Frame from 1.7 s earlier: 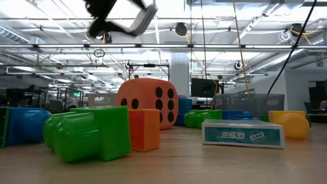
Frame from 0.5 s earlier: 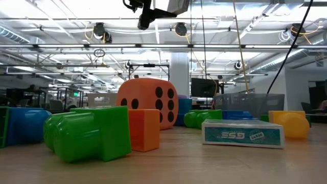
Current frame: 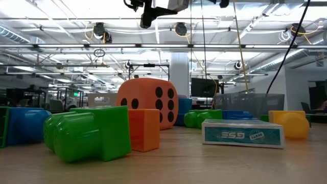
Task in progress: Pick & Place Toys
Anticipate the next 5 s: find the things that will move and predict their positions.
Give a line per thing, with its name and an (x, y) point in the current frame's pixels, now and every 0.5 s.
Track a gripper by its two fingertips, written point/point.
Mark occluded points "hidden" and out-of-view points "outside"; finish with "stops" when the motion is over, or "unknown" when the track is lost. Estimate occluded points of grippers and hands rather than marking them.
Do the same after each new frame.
white card box: (177, 2) (178, 2) (178, 2) (179, 1) (180, 0) hidden hidden hidden (230, 41) (236, 73) (235, 94)
robot's left gripper: (177, 12)/outside (177, 12)/outside (177, 12)/outside (178, 4)/outside (180, 2)/outside (181, 3)/outside outside outside outside outside outside
robot's right gripper: outside outside outside outside outside outside outside outside (233, 37)/(235, 38) (235, 65)/(238, 67) (233, 88)/(236, 89)

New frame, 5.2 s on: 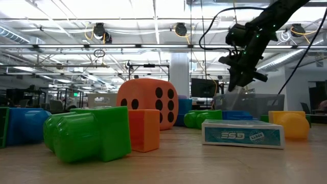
white card box: (234, 99) (232, 103) (230, 104) (234, 106) (239, 109) stops
robot's right gripper: (229, 90)/(232, 91) (223, 94)/(227, 96) (225, 94)/(230, 97) (230, 98)/(237, 102) (229, 80)/(235, 84) (201, 41)/(203, 49) (211, 43)/(211, 52) (234, 69)/(232, 74) (212, 48)/(211, 60) (233, 79)/(226, 85) (232, 98)/(226, 99)

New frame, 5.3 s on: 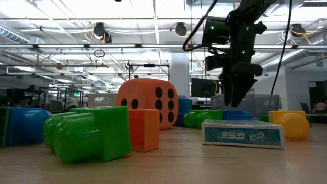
blue toy block: (237, 117) (237, 117) (237, 117) (217, 89) (185, 44) (169, 15) (166, 4) hidden hidden hidden hidden
robot's right gripper: (231, 102)/(226, 102) (232, 109)/(227, 108) (234, 112)/(229, 112) (221, 105)/(218, 105) (173, 34)/(178, 43) (169, 3)/(172, 18) outside/(170, 3) outside outside stops

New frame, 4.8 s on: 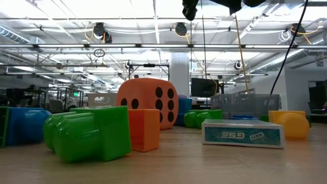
robot's left gripper: outside outside outside outside outside outside outside outside outside outside (131, 5)/(131, 5)

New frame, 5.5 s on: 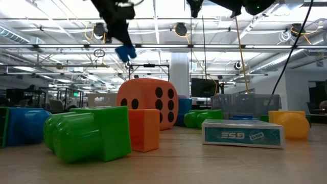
blue toy block: (126, 53) (119, 78) (124, 85) hidden hidden hidden hidden hidden hidden hidden hidden
robot's left gripper: (131, 47)/(131, 47) (126, 73)/(126, 73) (131, 82)/(132, 81) (134, 89)/(134, 89) (133, 89)/(135, 89) (134, 81)/(138, 79) (124, 34)/(125, 28) outside outside outside outside
robot's right gripper: outside outside outside outside outside outside outside (181, 10)/(184, 36) (192, 76)/(196, 81) (195, 97)/(198, 99) (195, 109)/(199, 109)

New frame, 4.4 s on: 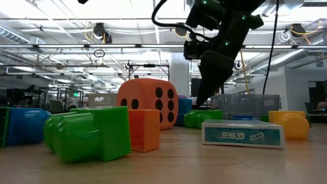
small green toy block: hidden hidden hidden hidden (186, 106) (183, 89) (178, 62) (172, 35) (171, 26) (173, 30) (172, 26)
robot's left gripper: outside outside outside outside outside outside (150, 19)/(151, 11) (148, 36)/(153, 21) (162, 38)/(168, 18) (170, 44)/(176, 24) (171, 43)/(177, 24)
robot's right gripper: (194, 95)/(198, 97) (196, 109)/(200, 109) (194, 109)/(198, 109) (200, 111)/(202, 111) (185, 100)/(186, 102) (156, 43)/(159, 50) (161, 16)/(163, 23) (169, 17)/(171, 22) (171, 24)/(174, 28) (172, 26)/(175, 30) (171, 24)/(174, 27)

